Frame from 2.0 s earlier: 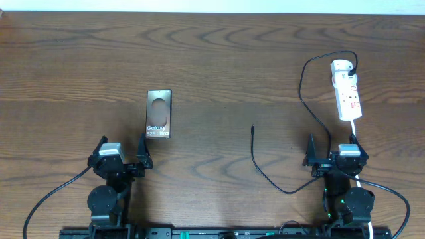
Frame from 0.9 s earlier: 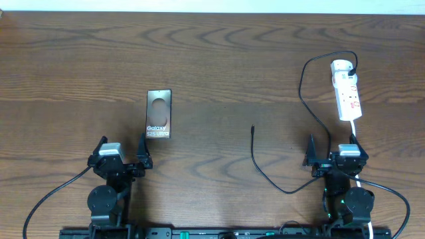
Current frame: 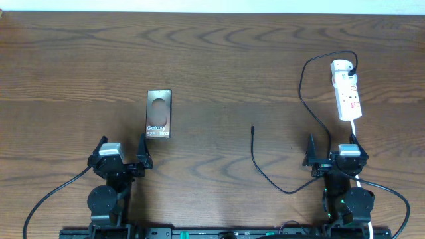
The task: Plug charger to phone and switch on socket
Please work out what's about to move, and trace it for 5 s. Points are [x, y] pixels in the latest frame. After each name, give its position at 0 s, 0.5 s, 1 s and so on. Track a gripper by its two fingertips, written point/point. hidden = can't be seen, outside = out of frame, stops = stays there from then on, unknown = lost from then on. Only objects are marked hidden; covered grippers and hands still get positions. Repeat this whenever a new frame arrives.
robot's left gripper: [107, 137]/[141, 135] [107, 138]/[142, 135] [107, 105]/[143, 103] [120, 77]/[154, 73] [122, 86]/[155, 82] [126, 98]/[157, 92] [129, 101]/[161, 97] [133, 103]/[164, 100] [137, 108]/[167, 105] [141, 111]/[170, 109] [143, 109]/[173, 107]

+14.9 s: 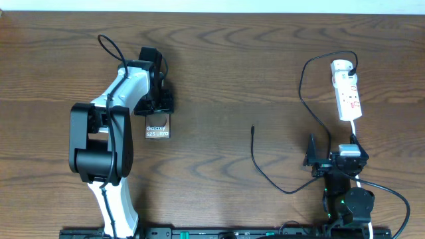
Galaxy smartphone: [158, 114] [158, 114] [158, 114] [154, 99] [156, 89] [163, 82] [160, 74] [158, 68] [155, 63] [154, 61] [151, 61]
robot's left gripper: [148, 114]/[168, 113] [148, 114]/[168, 113] [147, 113]/[168, 112] [143, 96]/[165, 95] [142, 87]/[165, 83] [160, 89]/[179, 78] [152, 80]/[158, 57] [154, 79]/[151, 53] [158, 76]/[152, 48] stops

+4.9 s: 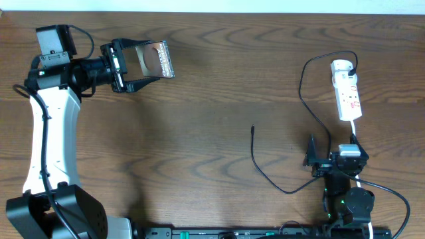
Galaxy smartphone: [153, 60] [143, 65] [135, 88] [146, 98] [149, 101] [151, 102] [151, 101] [151, 100] [151, 100] [153, 99] [160, 95]
robot's left gripper: [157, 73]/[151, 45] [145, 77]/[142, 51] [131, 100]/[135, 76] [135, 105]/[144, 82] [139, 111]/[149, 90] [139, 109]/[149, 89] [140, 108]/[149, 87] [140, 107]/[149, 86] [139, 106]/[149, 86] [141, 106]/[150, 85] [152, 105]/[158, 83]
robot's right gripper: [311, 135]/[349, 135] [311, 135]/[349, 135] [311, 135]/[349, 135] [311, 135]/[349, 135] [311, 135]/[349, 135] [306, 135]/[342, 133] [305, 131]/[342, 126] [284, 108]/[317, 103] [242, 101]/[264, 96] [215, 97]/[228, 88] [202, 93]/[220, 90]

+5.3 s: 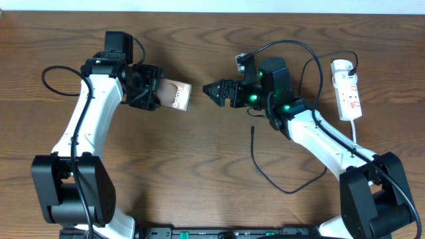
Galaxy smartphone: [165, 92] [170, 92] [170, 96] [169, 99] [170, 102] [175, 102] [178, 103] [179, 103] stops
robot's left gripper: [158, 102]/[164, 80] [165, 102]/[170, 79] [167, 107]/[169, 84] [167, 111]/[169, 88] [167, 113]/[169, 90] [172, 114]/[174, 91] [176, 115]/[178, 92] [177, 115]/[179, 92] stops
robot's right gripper: [204, 88]/[223, 88] [199, 86]/[217, 88] [194, 89]/[211, 93] [184, 95]/[201, 100] [178, 100]/[194, 104] [176, 101]/[192, 105] [177, 100]/[192, 104] [175, 102]/[186, 105] [177, 105]/[188, 108] stops

